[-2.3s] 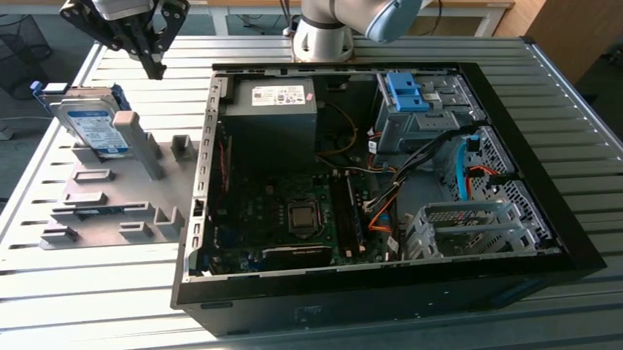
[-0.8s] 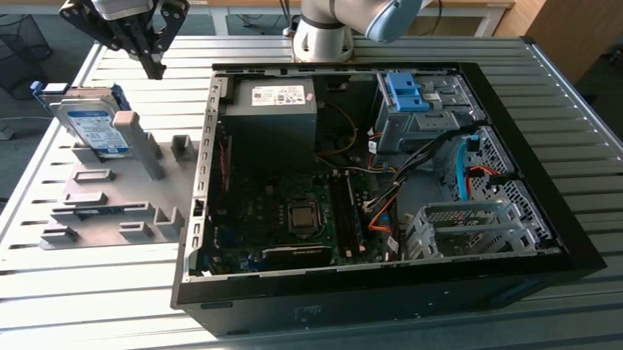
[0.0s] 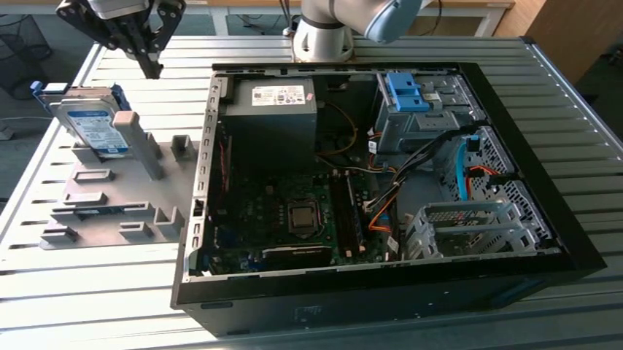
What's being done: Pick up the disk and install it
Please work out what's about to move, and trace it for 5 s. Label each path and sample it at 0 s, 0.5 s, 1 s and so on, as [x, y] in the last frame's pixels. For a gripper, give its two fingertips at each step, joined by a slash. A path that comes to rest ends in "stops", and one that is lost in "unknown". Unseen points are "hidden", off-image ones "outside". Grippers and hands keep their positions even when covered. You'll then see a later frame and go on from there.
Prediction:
gripper: [162, 76]/[162, 76] [160, 74]/[159, 74] [157, 74]/[157, 74] [157, 74]/[156, 74] [157, 74]/[157, 74] [157, 73]/[156, 73] [157, 71]/[156, 71] [152, 71]/[151, 71] [148, 71]/[147, 71] stops

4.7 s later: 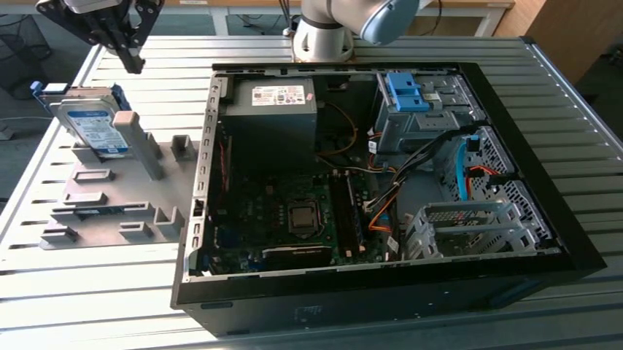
gripper: [144, 71]/[143, 71] [142, 71]/[141, 71] [140, 71]/[140, 71] [138, 71]/[138, 71] [136, 70]/[135, 70] [134, 70]/[133, 70] [132, 70]/[132, 70] stops

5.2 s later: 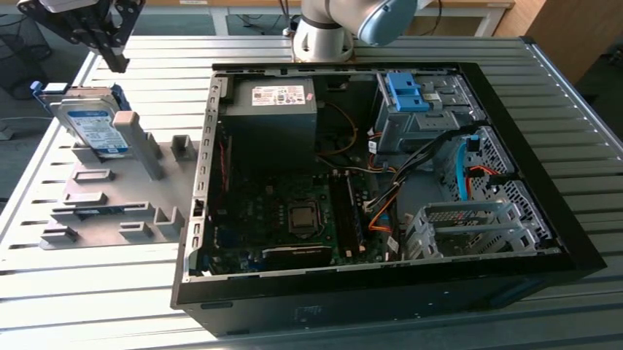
gripper: [128, 70]/[127, 70] [126, 70]/[126, 70] [125, 70]/[125, 70] [124, 70]/[124, 70] [123, 70]/[123, 70] [122, 70]/[122, 70] [122, 70]/[121, 70] [121, 70]/[121, 70] [119, 70]/[118, 70] [117, 70]/[117, 70] [113, 69]/[113, 69]

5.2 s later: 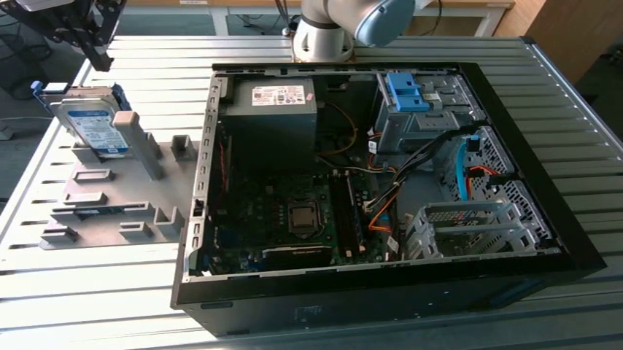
gripper: [112, 69]/[111, 69] [109, 67]/[108, 67] [104, 67]/[103, 67] [99, 68]/[99, 68] [99, 68]/[99, 68] [98, 68]/[98, 68] [95, 68]/[94, 68] [92, 68]/[91, 68] [90, 68]/[90, 68] stops

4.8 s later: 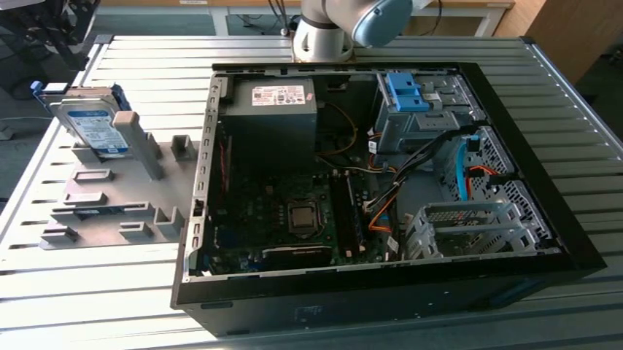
gripper: [87, 68]/[86, 68] [82, 68]/[82, 68] [67, 68]/[67, 68] [51, 69]/[51, 69] stops

